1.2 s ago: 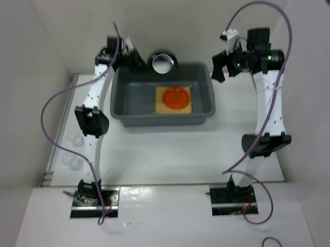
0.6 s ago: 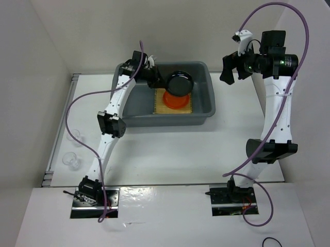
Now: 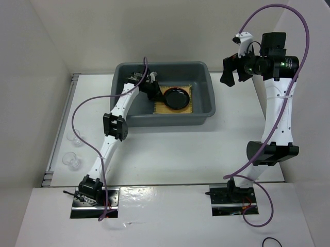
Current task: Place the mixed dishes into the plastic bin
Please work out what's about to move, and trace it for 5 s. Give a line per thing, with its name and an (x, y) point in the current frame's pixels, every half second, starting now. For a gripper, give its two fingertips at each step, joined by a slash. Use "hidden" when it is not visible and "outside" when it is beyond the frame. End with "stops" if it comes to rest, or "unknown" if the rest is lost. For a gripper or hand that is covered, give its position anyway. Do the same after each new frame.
black plate: (176, 98) (168, 96) (170, 99) stops
clear plastic cup: (75, 137) (75, 137) (75, 137) hidden (75, 137) (74, 130) (72, 122) (93, 98) (133, 82) (138, 101) (140, 106)
robot's left gripper: (165, 101)/(166, 101) (156, 85)/(166, 77) (124, 56)/(140, 51) (91, 101)/(107, 92) (65, 141)/(75, 127) (71, 138)/(81, 125) (81, 136)/(82, 134) (84, 81)/(85, 80) (140, 93)/(142, 93) (144, 102)/(145, 102) (144, 105)/(146, 105)
robot's right gripper: (221, 80)/(237, 71) (221, 80)/(236, 71) (217, 81)/(231, 73) (217, 82)/(231, 74) (216, 84)/(230, 76) (216, 84)/(230, 76) (216, 85)/(229, 77) (215, 87)/(229, 79) (216, 89)/(229, 82) stops

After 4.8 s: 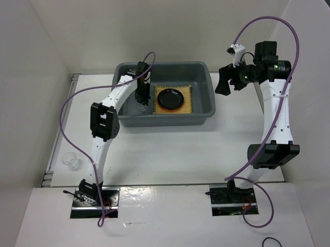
clear plastic cup: (71, 161) (71, 161) (71, 161) hidden hidden (78, 126) (122, 85) (131, 85) (132, 92) stops
robot's left gripper: (145, 105)/(147, 105) (141, 106)/(146, 106) (109, 78)/(127, 74) (72, 147)/(83, 135) (72, 157)/(81, 144) (72, 121)/(72, 121) (115, 53)/(115, 53) (136, 87)/(136, 87) (131, 91)/(142, 88) (110, 41)/(129, 33) (104, 111)/(123, 105)
robot's right gripper: (216, 91)/(230, 83) (216, 91)/(230, 83) (216, 91)/(229, 84) (215, 92)/(228, 84) (215, 92)/(228, 85) (214, 92)/(227, 85) (215, 92)/(228, 85) (216, 95)/(229, 87) (217, 97)/(231, 89) (221, 103)/(237, 95) (227, 118)/(246, 111)

